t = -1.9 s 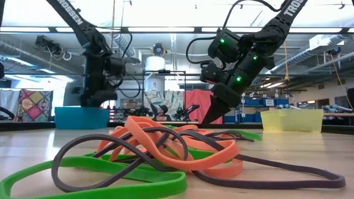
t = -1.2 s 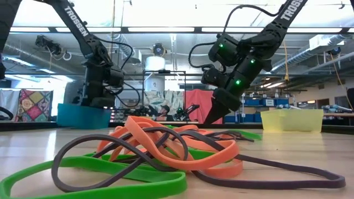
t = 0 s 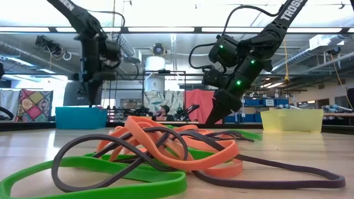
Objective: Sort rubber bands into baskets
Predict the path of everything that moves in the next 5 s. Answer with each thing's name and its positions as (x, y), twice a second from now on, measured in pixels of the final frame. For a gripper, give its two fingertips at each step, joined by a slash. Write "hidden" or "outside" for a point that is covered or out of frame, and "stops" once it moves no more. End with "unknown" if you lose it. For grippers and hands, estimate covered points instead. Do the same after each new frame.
teal plastic basket: (81, 118) (82, 118) (86, 116) (92, 118) (93, 118) (93, 118) (91, 118) (86, 118) (82, 118) stops
dark purple rubber band: hidden hidden hidden hidden hidden hidden hidden hidden hidden (118, 92) (149, 78)
robot's left gripper: (90, 103)/(91, 104) (85, 125)/(90, 126) (90, 132)/(92, 132) (109, 104)/(109, 104) (109, 100)/(110, 100) (100, 121)/(106, 121) (92, 135)/(100, 136) (94, 134)/(95, 134) (98, 109)/(98, 109) (117, 83)/(117, 83) (158, 62)/(158, 62)
robot's right gripper: (206, 126)/(207, 125) (210, 129)/(210, 128) (211, 130)/(211, 129) (212, 130)/(212, 129) (211, 130)/(211, 129) (214, 132)/(214, 131) (210, 129)/(210, 128) (211, 130)/(211, 129) (211, 130)/(211, 129) (209, 128)/(209, 127) (184, 82)/(185, 83)

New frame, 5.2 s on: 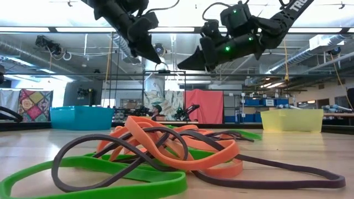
dark purple rubber band: (161, 74) (166, 80) (177, 79) (185, 81) (210, 90) (256, 81) (259, 88) (262, 94) (265, 99) (268, 102) (270, 105)
robot's left gripper: (160, 64)/(160, 64) (167, 73)/(167, 73) (175, 65)/(175, 65) (173, 67)/(173, 67) (157, 84)/(158, 83) (135, 111)/(135, 112) (108, 123)/(108, 125) (85, 123)/(86, 125) (52, 112)/(52, 117) (97, 109)/(98, 111) (124, 101)/(126, 102)
robot's right gripper: (177, 66)/(179, 67) (174, 61)/(175, 62) (176, 67)/(177, 68) (178, 73)/(178, 73) (210, 81)/(210, 81) (257, 70)/(257, 70) (285, 83)/(286, 83) (280, 91)/(286, 86) (254, 84)/(261, 79) (255, 79)/(262, 74) (274, 86)/(283, 80)

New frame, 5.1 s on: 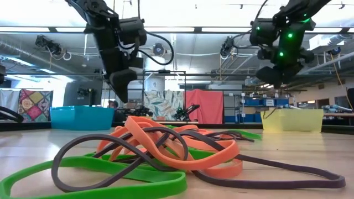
teal plastic basket: (82, 118) (82, 118) (80, 117) (73, 113) (65, 108) (65, 108) (65, 108) (65, 108) (65, 108) (59, 107) (60, 114)
robot's left gripper: (124, 101)/(126, 102) (122, 101)/(124, 102) (118, 107)/(121, 109) (111, 114)/(114, 116) (92, 119)/(94, 120) (109, 99)/(111, 100) (107, 98)/(109, 100) (102, 100)/(103, 101) (80, 92)/(81, 94) (70, 87)/(72, 89) (74, 89)/(77, 91)
robot's right gripper: (277, 91)/(286, 86) (274, 90)/(282, 85) (280, 86)/(288, 80) (278, 97)/(284, 92) (278, 92)/(288, 81) (268, 93)/(278, 85) (282, 100)/(293, 93) (279, 97)/(291, 92) (256, 90)/(268, 88) (263, 102)/(274, 98) (263, 107)/(274, 103)

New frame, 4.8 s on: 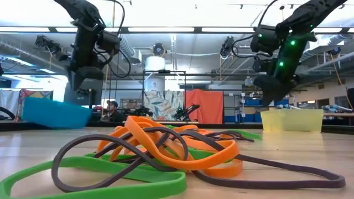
teal plastic basket: (56, 113) (65, 115) (80, 118) (84, 118) stops
dark purple rubber band: (222, 135) (222, 135) (222, 135) (222, 135) (222, 135) (222, 135) (223, 135) (223, 128) (219, 102) (216, 85) (215, 109)
dark purple rubber band: (231, 139) (231, 139) (231, 139) (231, 139) (231, 139) (231, 139) (231, 139) (229, 137) (215, 126) (202, 117) (216, 127)
green rubber band: (243, 135) (243, 135) (243, 135) (243, 135) (243, 135) (243, 135) (242, 134) (238, 130) (233, 130) (228, 134) (228, 134)
orange rubber band: (213, 135) (213, 135) (213, 135) (213, 135) (213, 135) (213, 135) (213, 135) (214, 132) (222, 123) (233, 118) (236, 129)
robot's left gripper: (73, 88)/(76, 90) (74, 103)/(77, 105) (93, 116)/(96, 117) (95, 106)/(98, 106) (125, 81)/(127, 79) (145, 70)/(146, 66) (153, 79)/(153, 76) (153, 83)/(154, 80) (153, 84)/(154, 82) (153, 85)/(154, 83) (161, 95)/(163, 93)
robot's right gripper: (265, 108)/(276, 103) (261, 106)/(271, 102) (251, 102)/(262, 100) (249, 128)/(257, 124) (220, 111)/(218, 119) (222, 109)/(216, 111) (223, 138)/(218, 137) (223, 144)/(223, 143) (220, 79)/(220, 79) (227, 35)/(227, 35) (259, 59)/(259, 59)

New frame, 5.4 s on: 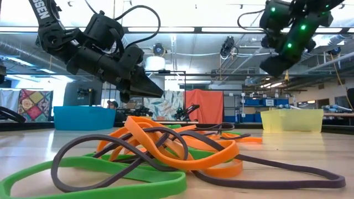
dark purple rubber band: (214, 128) (214, 128) (214, 128) (213, 130) (216, 132) (226, 124) (237, 116) (248, 108) (262, 135) stops
dark purple rubber band: (228, 135) (228, 135) (228, 135) (228, 135) (229, 137) (234, 135) (239, 134) (243, 133) (231, 136) stops
robot's right gripper: (278, 76)/(278, 76) (284, 92)/(289, 89) (232, 95)/(232, 100) (221, 125)/(221, 131) (226, 132)/(226, 136) (215, 112)/(215, 112) (221, 36)/(221, 36) (248, 73)/(248, 73) (269, 121)/(262, 124) (266, 134)/(257, 132) (266, 126)/(257, 124)

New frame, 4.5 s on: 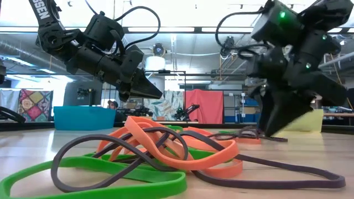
dark purple rubber band: (262, 135) (262, 136) (263, 137) (259, 128) (249, 89) (265, 75) (278, 89) (287, 98) hidden hidden hidden
dark purple rubber band: (231, 136) (232, 136) (233, 136) (235, 136) (239, 136) stops
orange rubber band: (238, 140) (238, 140) (238, 140) (239, 140) (246, 139) stops
robot's right gripper: (266, 134)/(257, 132) (266, 126)/(257, 124) (277, 144)/(269, 141) (263, 124)/(263, 124) (247, 62)/(247, 62) (267, 58)/(267, 58) (282, 77)/(283, 76) (285, 83)/(288, 81) (259, 100)/(258, 102) (253, 105)/(250, 108) (248, 134)/(245, 135)

